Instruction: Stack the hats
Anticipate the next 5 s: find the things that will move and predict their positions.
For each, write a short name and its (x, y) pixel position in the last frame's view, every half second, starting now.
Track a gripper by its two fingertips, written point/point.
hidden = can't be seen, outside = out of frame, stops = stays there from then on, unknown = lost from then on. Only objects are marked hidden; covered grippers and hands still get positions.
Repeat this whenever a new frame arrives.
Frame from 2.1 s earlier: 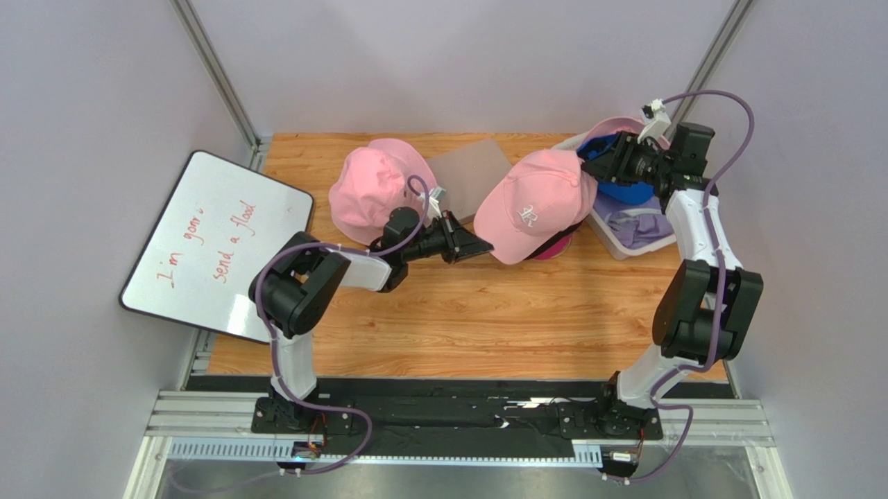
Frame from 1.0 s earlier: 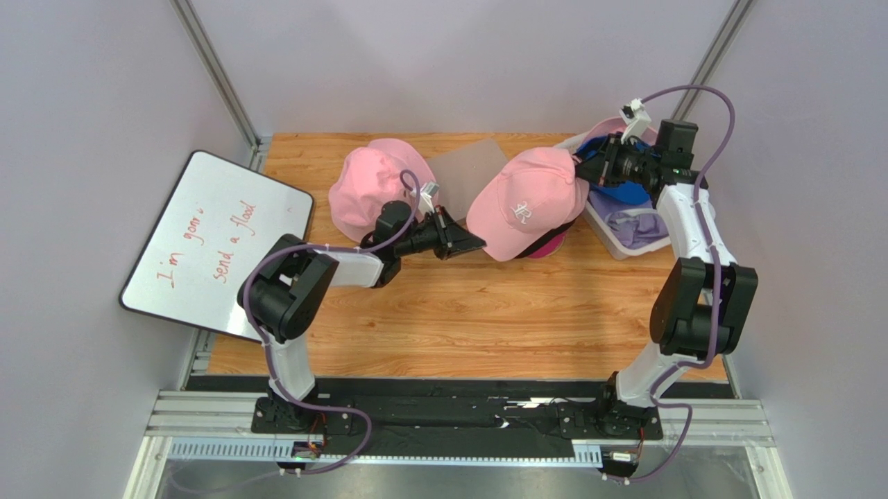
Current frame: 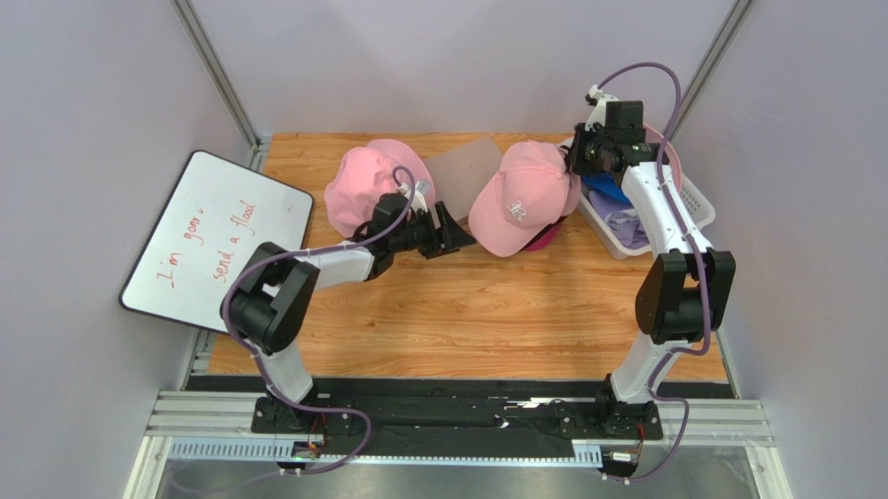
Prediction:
robot's left gripper: (459, 246)/(475, 239) (469, 206)/(497, 212) (502, 177)/(534, 194) (517, 167)/(548, 188) (522, 165)/(551, 185) (501, 153)/(531, 168) (499, 154)/(529, 169) (507, 161)/(539, 177) (505, 143)/(538, 156) (512, 142)/(544, 156) (515, 145)/(546, 160)
robot's right gripper: (566, 166)/(566, 166) (564, 166)/(564, 166) (562, 164)/(562, 164) (561, 165)/(561, 165) (561, 166)/(561, 166) (565, 170)/(565, 170) (574, 174)/(574, 174) (577, 183)/(577, 183) (587, 183)/(612, 189) (586, 183)/(599, 186) (586, 181)/(587, 181)

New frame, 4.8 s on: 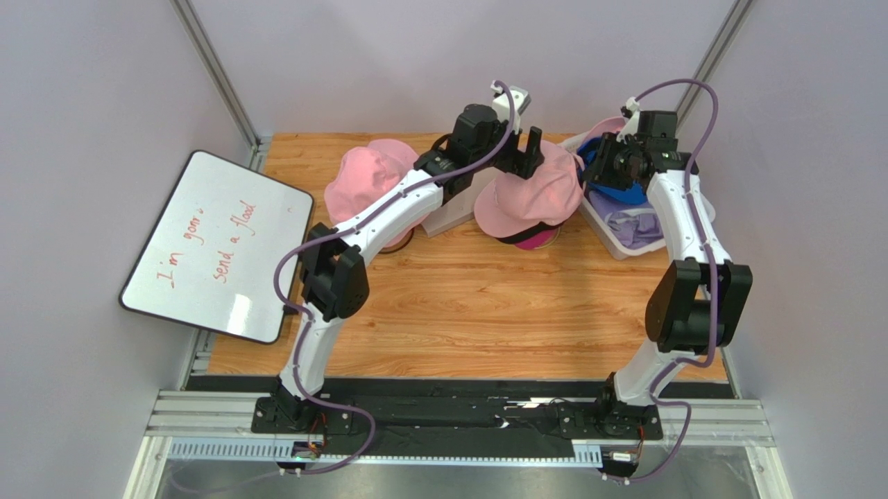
purple baseball cap: (633, 219) (633, 219) (634, 219) (635, 218) (635, 218) (635, 218) (635, 218) (635, 218) (635, 218) (637, 216) (652, 196)
robot's left gripper: (514, 144)/(545, 159) (517, 146)/(548, 161) (524, 143)/(555, 159) (525, 143)/(556, 159) (520, 140)/(552, 157) (479, 123)/(517, 143) (405, 166)/(445, 188) (403, 210)/(439, 233) (405, 212)/(440, 235) (401, 209)/(437, 232) (399, 208)/(435, 230)
robot's right gripper: (583, 177)/(594, 180) (582, 191)/(582, 191) (579, 194)/(579, 194) (576, 196)/(577, 196) (585, 176)/(613, 185) (617, 172)/(651, 183) (614, 186)/(644, 198) (615, 197)/(640, 210) (619, 221)/(639, 233) (623, 231)/(623, 231) (679, 157)/(679, 157)

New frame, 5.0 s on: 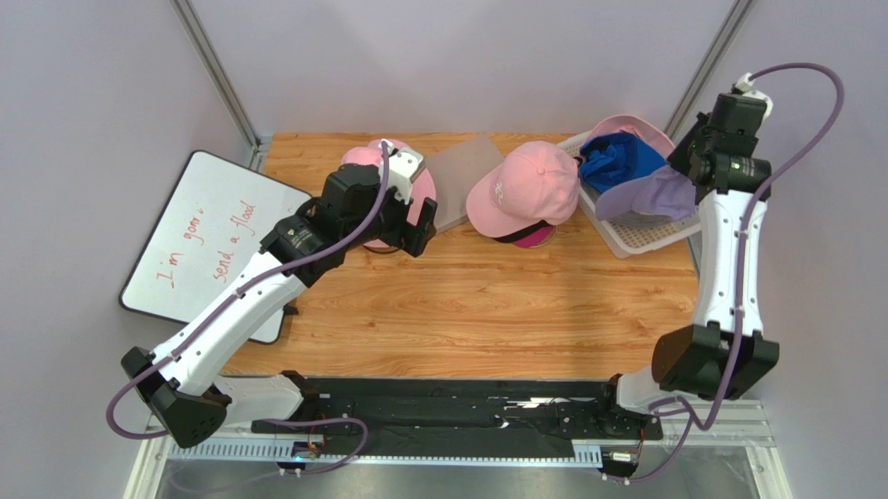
purple baseball cap: (652, 195) (597, 174) (554, 162) (532, 156) (528, 155) (533, 176) (509, 234) (494, 285) (478, 314) (473, 320) (475, 304)
robot's left gripper: (399, 208)/(435, 230) (412, 213)/(443, 243) (495, 239)/(520, 280) (504, 222)/(540, 255) (509, 228)/(526, 240) (508, 243)/(508, 243) (463, 280)/(463, 280) (442, 318)/(442, 318) (417, 339)/(417, 339) (407, 343)/(407, 343) (413, 331)/(413, 331)
robot's right gripper: (679, 157)/(679, 157) (635, 132)/(635, 132) (569, 130)/(569, 130) (538, 133)/(538, 133) (523, 129)/(523, 129) (526, 133)/(529, 133) (566, 119)/(601, 116) (538, 206)/(551, 194) (538, 253)/(545, 234) (520, 282)/(520, 264) (488, 295)/(488, 295)

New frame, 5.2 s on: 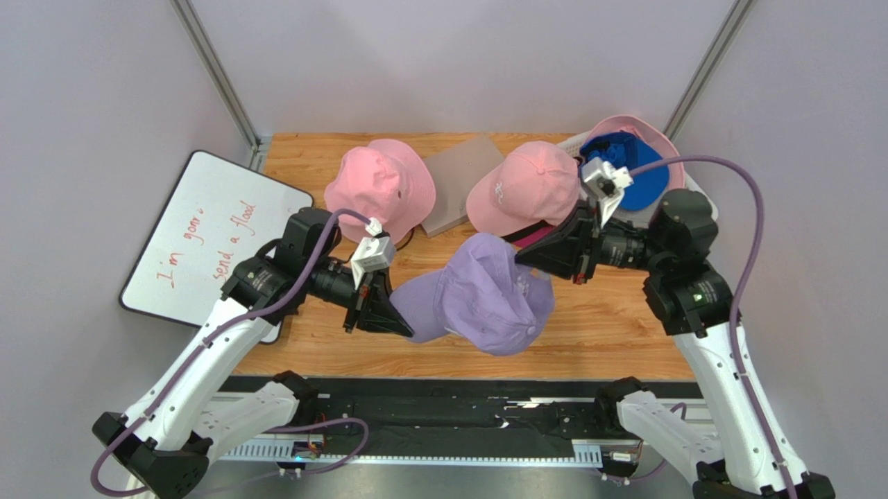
purple baseball cap: (476, 295) (483, 262) (511, 201) (516, 198) (528, 182) (533, 182) stops
robot's left gripper: (414, 332)/(414, 332) (426, 306)/(426, 306) (470, 242)/(470, 242) (451, 203)/(460, 206) (455, 195)/(472, 201) (488, 166)/(514, 183) (511, 148)/(538, 165) (520, 159)/(527, 163) (515, 158)/(515, 158) (508, 144)/(508, 144) (514, 148)/(514, 148)
robot's right gripper: (514, 255)/(514, 255) (534, 212)/(534, 212) (548, 172)/(548, 172) (561, 151)/(561, 151) (565, 131)/(565, 131) (580, 149)/(580, 149) (586, 156)/(586, 156) (584, 160)/(584, 160) (586, 152)/(586, 152) (585, 154)/(585, 154) (587, 162)/(587, 162)

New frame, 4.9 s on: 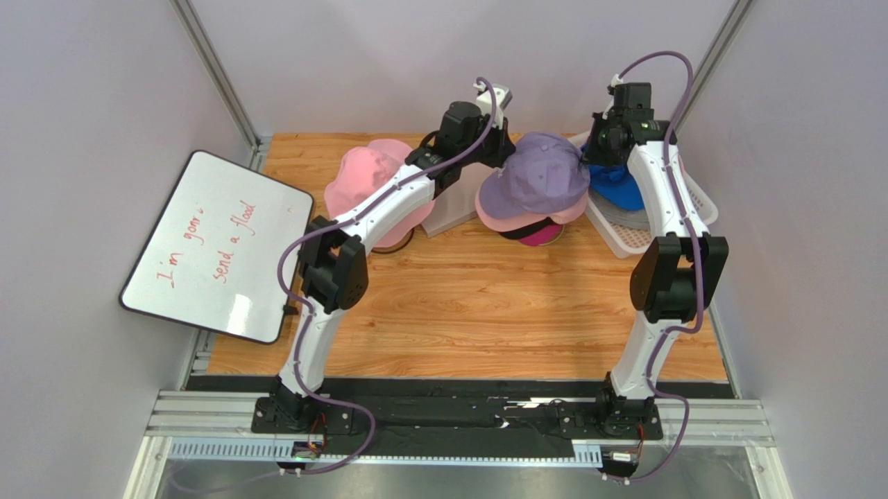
robot's left gripper: (513, 147)/(513, 147) (508, 165)/(508, 165) (499, 175)/(499, 175) (486, 151)/(516, 163) (520, 157)/(553, 175) (508, 183)/(540, 201) (501, 181)/(534, 199) (522, 128)/(557, 146) (528, 146)/(560, 165) stops
robot's right gripper: (587, 161)/(587, 161) (586, 172)/(599, 176) (601, 188)/(624, 198) (579, 201)/(597, 210) (580, 213)/(591, 219) (582, 218)/(588, 221) (595, 204)/(605, 210) (590, 193)/(598, 198) (588, 191)/(596, 195) (589, 188)/(598, 192) (583, 194)/(583, 194)

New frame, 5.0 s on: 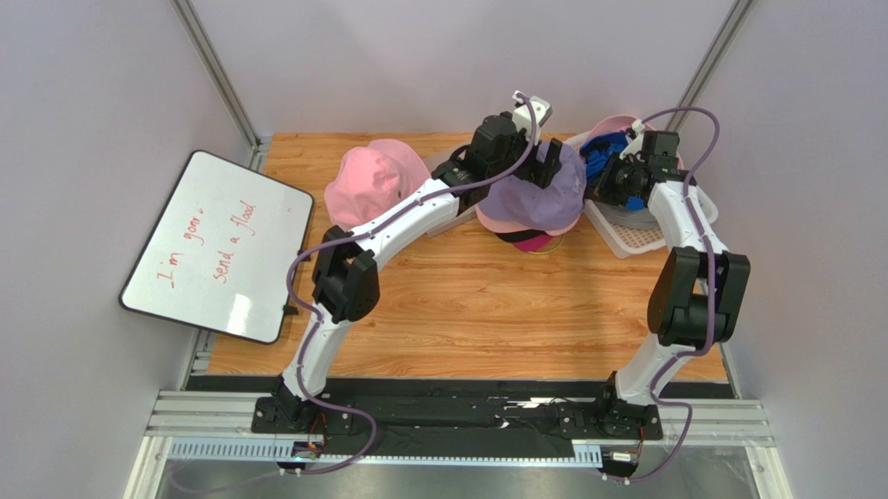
blue baseball cap: (620, 169) (620, 169) (622, 170) (623, 171) (623, 171) (622, 171) (639, 156) (655, 133) (561, 136) (483, 154) (443, 143)
robot's left gripper: (529, 147)/(561, 166) (530, 153)/(562, 172) (521, 153)/(553, 172) (488, 124)/(525, 144) (375, 189)/(413, 197) (353, 211)/(393, 219) (347, 216)/(387, 225) (351, 217)/(390, 228) (404, 219)/(435, 242) (422, 233)/(453, 254) (415, 220)/(450, 239)
robot's right gripper: (583, 194)/(583, 194) (581, 200)/(581, 200) (590, 179)/(620, 192) (618, 150)/(654, 164) (610, 149)/(640, 161) (602, 158)/(613, 165) (639, 140)/(639, 140) (686, 79)/(686, 79) (570, 101)/(570, 101) (465, 99)/(465, 99) (436, 96)/(436, 96)

